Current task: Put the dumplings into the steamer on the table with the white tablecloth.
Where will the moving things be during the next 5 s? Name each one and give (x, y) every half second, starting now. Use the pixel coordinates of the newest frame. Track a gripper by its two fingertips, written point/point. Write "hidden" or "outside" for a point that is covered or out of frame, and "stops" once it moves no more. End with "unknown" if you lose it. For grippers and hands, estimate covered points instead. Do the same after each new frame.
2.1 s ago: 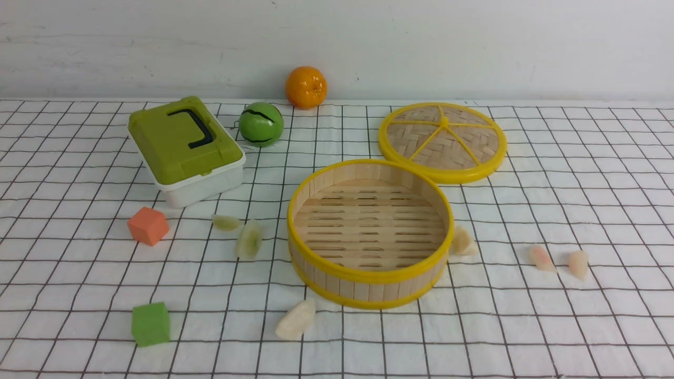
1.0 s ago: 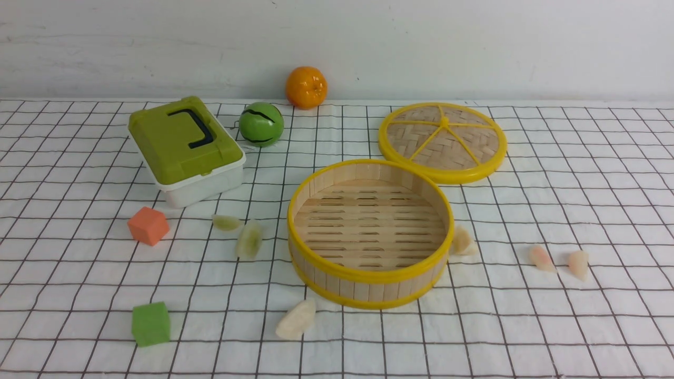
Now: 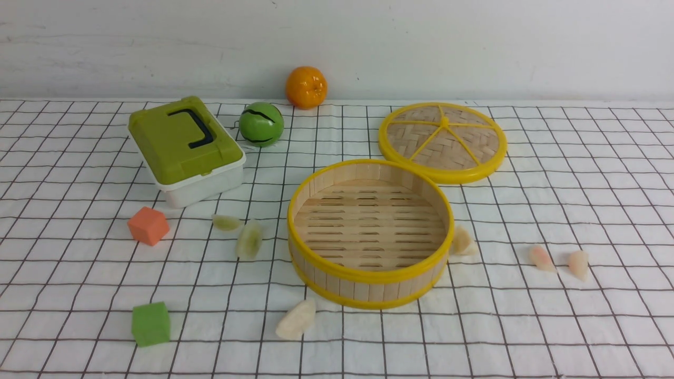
large green dumpling: (249, 242) (249, 242) (249, 242) (249, 242) (249, 242) (249, 242) (248, 240) (244, 237) (246, 241) (270, 224) (303, 190)
robot's left gripper: outside outside outside outside (163, 245)/(163, 245) (232, 210)/(239, 209) (234, 231)/(254, 231) (243, 229)/(246, 229) (240, 191)/(240, 191) (236, 240)/(261, 242) (236, 221)/(255, 222)
robot's right gripper: outside outside outside outside outside (641, 361)/(644, 360) (643, 363)/(646, 362) (642, 361)/(645, 359) stops

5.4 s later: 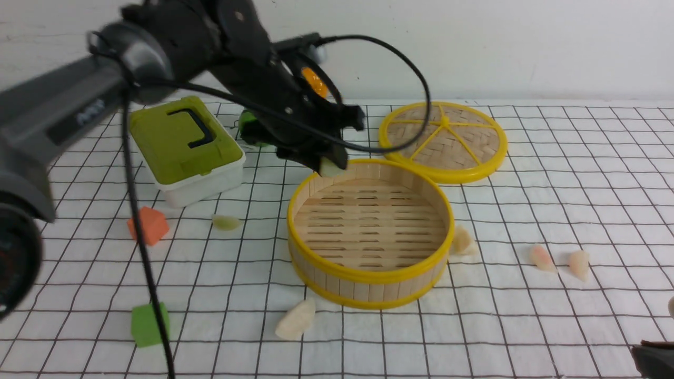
large green dumpling: (330, 163) (343, 203) (341, 212) stops
small green dumpling: (226, 222) (226, 222) (226, 222) (226, 222) (226, 222) (223, 222) (220, 223) (234, 212) (327, 174) (373, 216) (368, 222)
robot's left gripper: (324, 160)/(344, 158) (340, 198)/(358, 198) (328, 192)/(360, 191) (194, 185)/(217, 180) (227, 212)/(245, 200) (211, 216)/(230, 205) (210, 228)/(227, 217) (216, 221)/(226, 217) (348, 165)/(360, 164) (375, 207)/(386, 208) (364, 214)/(389, 215)
robot's right gripper: (638, 357)/(646, 354) (636, 358)/(646, 354) (634, 359)/(645, 354) (634, 358)/(645, 353) (632, 353)/(644, 348) (628, 353)/(642, 349) stops

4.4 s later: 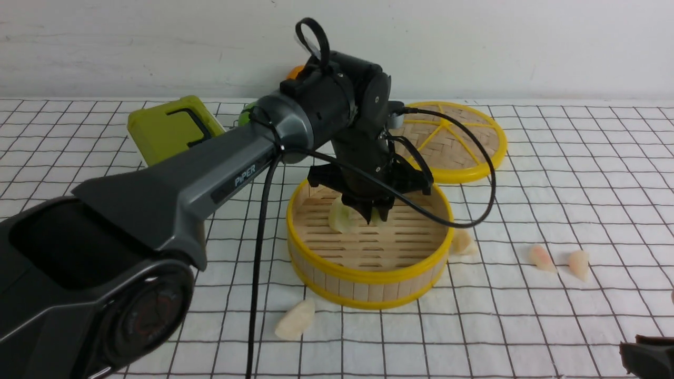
white dumpling: (296, 319) (296, 319) (296, 319) (299, 322) (303, 324) (306, 328) (306, 334) (321, 318) (356, 267) (394, 219) (402, 213)
robot's left gripper: (377, 209)/(388, 210) (366, 219)/(383, 219) (331, 115)/(367, 118) (285, 273)/(317, 283) (296, 309)/(324, 321) (315, 321)/(316, 322) (321, 305)/(325, 306) (306, 331)/(326, 341) (336, 292)/(356, 299) (403, 198)/(423, 200) (400, 209)/(419, 209)

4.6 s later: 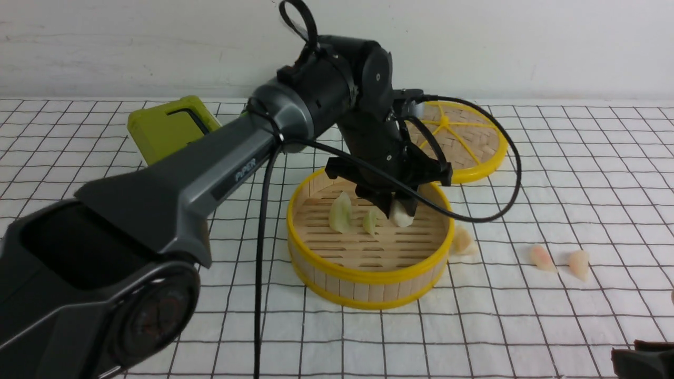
pink dumpling: (541, 257) (541, 257) (541, 257) (541, 257) (541, 257) (541, 257) (543, 260) (447, 195) hidden (353, 251) (352, 251)
robot's left gripper: (400, 206)/(419, 207) (400, 214)/(419, 215) (395, 194)/(428, 195) outside (25, 126)/(25, 126) outside (3, 360)/(3, 360) (23, 317)/(23, 317) (27, 318)/(28, 318) (30, 319)/(30, 319) (42, 325)/(42, 325)
robot's right gripper: (616, 361)/(638, 354) (616, 361)/(639, 354) (614, 366)/(638, 360) (599, 287)/(600, 286) (555, 235)/(579, 230) (524, 249)/(551, 247) (528, 255)/(542, 254) (424, 189)/(437, 188) (346, 241)/(359, 240) (336, 241)/(355, 241) (390, 172)/(427, 168)

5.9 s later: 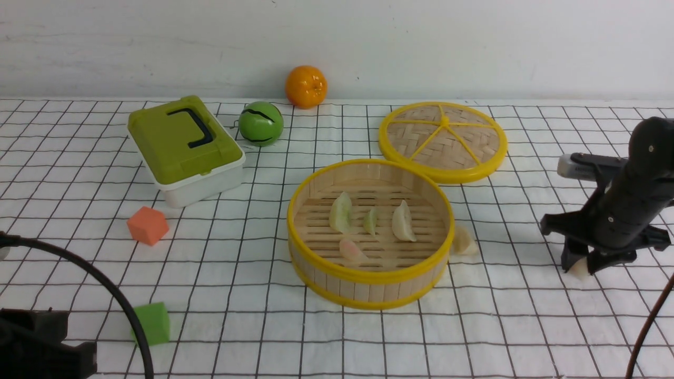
pale pink dumpling: (579, 266) (576, 234) (423, 243) (382, 253) (378, 252) stops
cream dumpling: (462, 242) (462, 242) (462, 242) (462, 242) (462, 242) (462, 242) (463, 243) (470, 247) (468, 205) (436, 215) (396, 241)
robot's right gripper: (563, 263)/(588, 266) (574, 245)/(592, 247) (380, 232)/(393, 226) (368, 245)/(381, 238) (355, 233)/(386, 218) (488, 192)/(519, 189) (459, 229)/(487, 231) (462, 244)/(477, 245) (490, 196)/(505, 195) (378, 235)/(389, 227) (383, 231)/(394, 223)

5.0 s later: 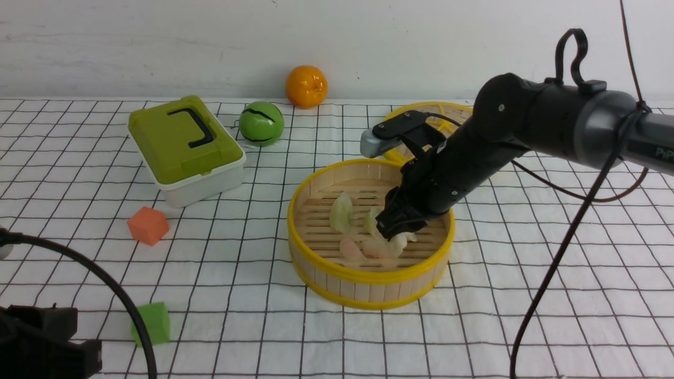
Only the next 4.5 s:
robot's left gripper: (64, 316)/(74, 317) (63, 316)/(74, 316) (62, 316)/(74, 316) (62, 316)/(75, 316) (62, 317)/(77, 318) (64, 320)/(79, 320) (72, 332)/(87, 333) (88, 327)/(103, 328) stops
robot's right gripper: (383, 231)/(394, 223) (390, 235)/(400, 226) (390, 239)/(402, 232) (381, 197)/(412, 184) (548, 23)/(549, 22) (436, 204)/(436, 204) (416, 197)/(416, 197) (420, 230)/(421, 230) (485, 102)/(486, 102) (671, 138)/(673, 138)

